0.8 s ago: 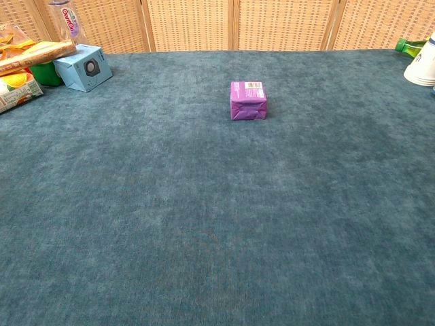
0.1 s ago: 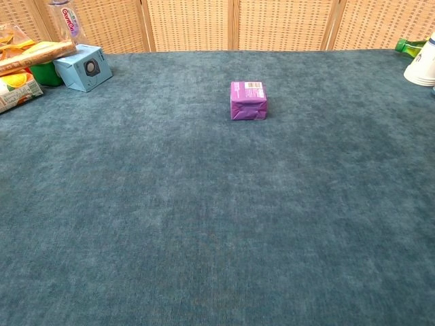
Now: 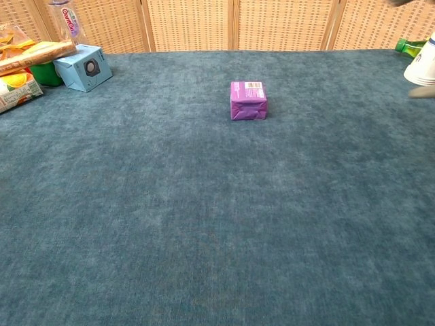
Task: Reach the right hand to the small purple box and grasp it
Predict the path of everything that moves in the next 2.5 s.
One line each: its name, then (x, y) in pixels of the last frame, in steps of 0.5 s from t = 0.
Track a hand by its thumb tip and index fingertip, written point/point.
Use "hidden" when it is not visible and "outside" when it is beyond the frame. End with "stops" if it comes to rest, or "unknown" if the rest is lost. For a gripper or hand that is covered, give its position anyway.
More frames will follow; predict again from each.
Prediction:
right robot hand: (410, 94)/(389, 3) (317, 95)/(289, 23) (273, 106)/(248, 47) (258, 116)/(234, 63) (251, 121)/(229, 72) (247, 123)/(227, 77)

